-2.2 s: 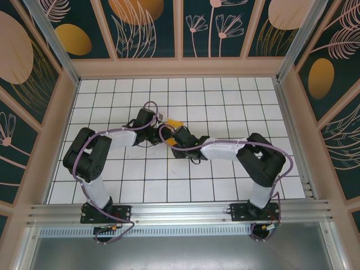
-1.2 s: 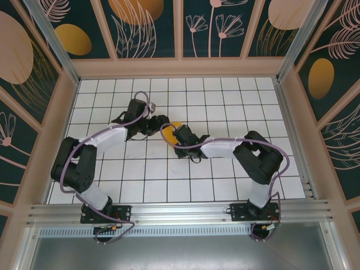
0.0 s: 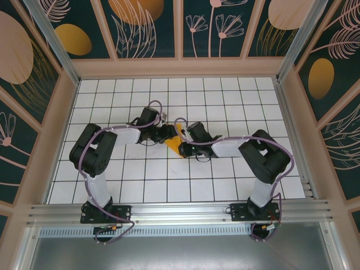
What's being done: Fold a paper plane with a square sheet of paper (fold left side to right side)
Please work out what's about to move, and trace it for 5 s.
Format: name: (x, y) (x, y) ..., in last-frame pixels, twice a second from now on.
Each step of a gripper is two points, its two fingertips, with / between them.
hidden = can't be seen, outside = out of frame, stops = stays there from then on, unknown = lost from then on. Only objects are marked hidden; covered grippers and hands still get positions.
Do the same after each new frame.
robot's right gripper: (180, 150)/(182, 150) (179, 150)/(183, 149) (185, 132)/(189, 133) (180, 132)/(183, 133) (179, 134)/(181, 135) (180, 136)/(180, 136) stops

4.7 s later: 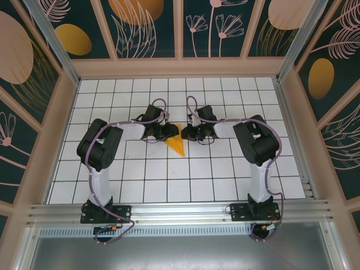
robot's left gripper: (174, 136)/(178, 134) (174, 136)/(178, 134) (174, 136)/(178, 134) (174, 136)/(178, 134) (174, 136)/(178, 134) (175, 137)/(179, 135) (175, 137)/(179, 135) (175, 137)/(179, 135) (175, 135)/(180, 133) (173, 132)/(178, 129) (170, 123)/(175, 120)
robot's right gripper: (181, 137)/(182, 137) (181, 135)/(184, 136) (174, 145)/(178, 145) (175, 150)/(179, 150) (177, 151)/(180, 151) (181, 157)/(182, 157) (187, 162)/(188, 162) (179, 151)/(180, 151) (181, 155)/(182, 155) stops

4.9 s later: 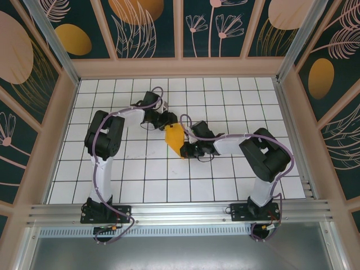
robot's left gripper: (171, 126)/(176, 123) (160, 117)/(165, 115) (175, 139)/(179, 137) (179, 144)/(183, 142) (179, 141)/(183, 139) (173, 126)/(177, 124) (164, 116)/(169, 114) (178, 129)/(183, 128) stops
robot's right gripper: (182, 155)/(182, 155) (182, 155)/(182, 155) (182, 155)/(182, 155) (182, 154)/(182, 154) (182, 155)/(183, 155) (182, 155)/(183, 155) (182, 154)/(183, 154) (183, 154)/(183, 154) (185, 152)/(185, 152) (180, 146)/(181, 146) (184, 150)/(184, 150)

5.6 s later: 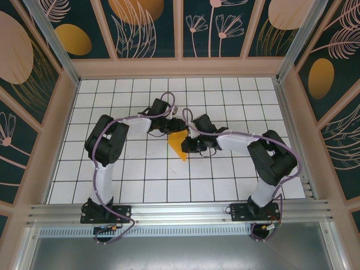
robot's left gripper: (179, 130)/(185, 128) (166, 107)/(174, 105) (175, 136)/(182, 134) (178, 133)/(180, 132) (176, 133)/(178, 133) (175, 133)/(177, 133) (174, 133)/(176, 132) (174, 133)/(176, 132) (174, 133)/(176, 132) (176, 126)/(177, 125) (173, 123)/(179, 121)
robot's right gripper: (182, 149)/(183, 149) (192, 140)/(195, 140) (191, 144)/(193, 144) (187, 153)/(188, 154) (183, 157)/(183, 157) (181, 155)/(181, 155) (181, 157)/(181, 157) (179, 151)/(179, 151) (180, 153)/(180, 154) (190, 136)/(196, 138) (187, 142)/(195, 146)

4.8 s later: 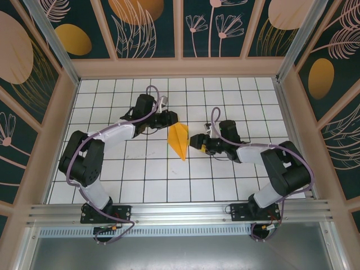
folded orange paper: (178, 139) (179, 139) (180, 137) (183, 129) (186, 124) (188, 124) (190, 125) (192, 133) (195, 138) stops
robot's left gripper: (176, 120)/(179, 119) (172, 131)/(178, 129) (179, 131)/(181, 130) (182, 117)/(183, 117) (185, 114)/(185, 114) (183, 115)/(185, 114) (159, 108)/(168, 105) (124, 106)/(138, 102) (121, 109)/(136, 105) (133, 112)/(148, 108) (172, 129)/(182, 126)
robot's right gripper: (188, 143)/(195, 146) (188, 143)/(195, 147) (188, 143)/(196, 147) (185, 142)/(192, 146) (181, 140)/(185, 143) (184, 141)/(185, 142) (191, 139)/(192, 140) (201, 138)/(204, 137) (196, 148)/(200, 143) (188, 150)/(202, 142) (215, 135)/(227, 139)

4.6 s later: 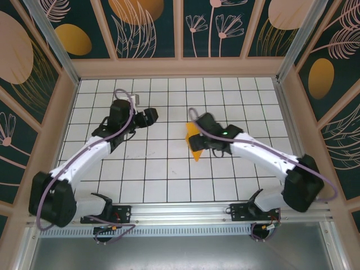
folded orange paper: (196, 139) (196, 139) (196, 140) (191, 145) stops
robot's left gripper: (143, 115)/(155, 112) (177, 128)/(186, 126) (188, 130)/(190, 130) (184, 135)/(184, 135) (183, 134)/(183, 134) (175, 134)/(179, 133) (166, 127)/(175, 129) (180, 152)/(190, 156) (184, 150)/(195, 153) (183, 152)/(190, 154) (186, 154)/(190, 155)
robot's right gripper: (194, 143)/(209, 137) (218, 136)/(228, 141) (214, 137)/(222, 142) (204, 133)/(209, 136) (195, 138)/(200, 140) (197, 140)/(198, 140) (198, 136)/(198, 136) (196, 135)/(196, 135) (195, 136)/(195, 136) stops

